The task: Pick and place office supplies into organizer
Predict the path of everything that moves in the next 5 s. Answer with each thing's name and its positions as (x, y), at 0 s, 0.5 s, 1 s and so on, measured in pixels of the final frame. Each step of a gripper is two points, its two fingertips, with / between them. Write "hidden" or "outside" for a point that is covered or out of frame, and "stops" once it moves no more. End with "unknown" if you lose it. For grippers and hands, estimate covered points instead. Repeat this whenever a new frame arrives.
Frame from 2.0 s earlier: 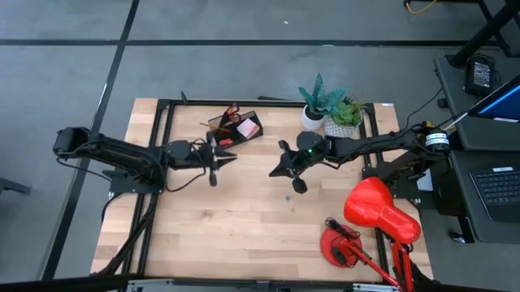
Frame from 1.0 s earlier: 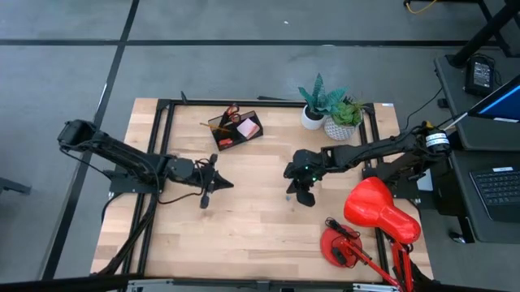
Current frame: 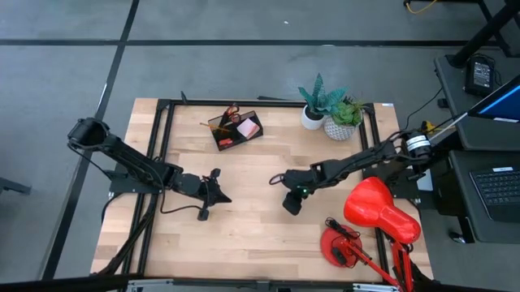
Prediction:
small blue binder clip: hidden hidden hidden hidden hidden hidden (267, 191) (255, 184) (252, 177) stops
robot's left gripper: (232, 201)/(232, 202) (232, 201)/(232, 201) (232, 199)/(232, 199) (232, 199)/(232, 199) (232, 199)/(232, 199) (232, 199)/(232, 199) (236, 191)/(236, 193) (238, 181)/(238, 189) (242, 172)/(243, 181) (252, 169)/(253, 177) (254, 171)/(255, 179)
robot's right gripper: (285, 203)/(288, 198) (291, 200)/(294, 196) (288, 201)/(291, 196) (286, 201)/(289, 196) (288, 199)/(288, 198) (286, 198)/(286, 198) (268, 191)/(268, 191) (257, 186)/(257, 186) (254, 178)/(254, 178) stops

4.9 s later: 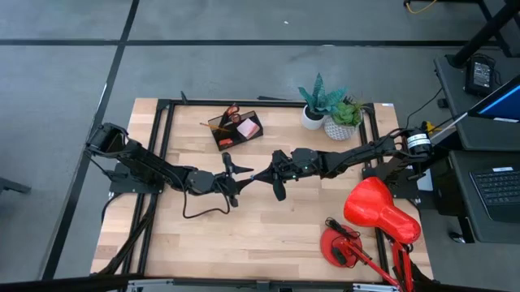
small blue binder clip: (253, 177) (252, 177) (252, 177) (252, 177) (253, 177) (253, 176) (251, 173) (247, 165) hidden hidden hidden
robot's left gripper: (254, 170)/(255, 178) (255, 174)/(255, 182) (255, 174)/(256, 182) (255, 176)/(255, 179) (255, 176)/(255, 179) (254, 173)/(255, 177) (254, 172)/(254, 175) (250, 164)/(250, 168) (240, 153)/(241, 156) (231, 141)/(233, 144) (226, 139)/(229, 141)

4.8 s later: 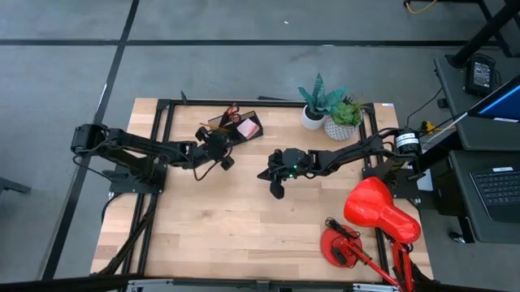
robot's left gripper: (228, 140)/(230, 142) (225, 138)/(227, 140) (224, 137)/(226, 139) (222, 135)/(225, 137) (222, 134)/(224, 136) (220, 133)/(225, 136) (237, 143)/(238, 145) (244, 138)/(244, 138) (220, 134)/(220, 134) (203, 133)/(203, 133) (200, 135)/(200, 135)
robot's right gripper: (258, 177)/(258, 177) (258, 177)/(258, 177) (258, 177)/(258, 177) (258, 177)/(258, 177) (258, 177)/(258, 177) (258, 177)/(258, 177) (258, 177)/(258, 177) (256, 175)/(256, 175) (256, 167)/(256, 167) (268, 153)/(268, 153) (283, 147)/(283, 146)

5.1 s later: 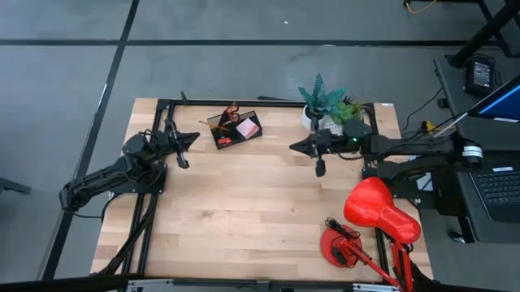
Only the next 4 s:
robot's left gripper: (200, 134)/(200, 134) (204, 145)/(204, 145) (205, 154)/(205, 154) stops
robot's right gripper: (289, 148)/(289, 147) (305, 156)/(305, 156) (317, 159)/(317, 158) (327, 174)/(327, 174) (326, 176)/(325, 176) (326, 175)/(326, 175) (330, 183)/(329, 182) stops

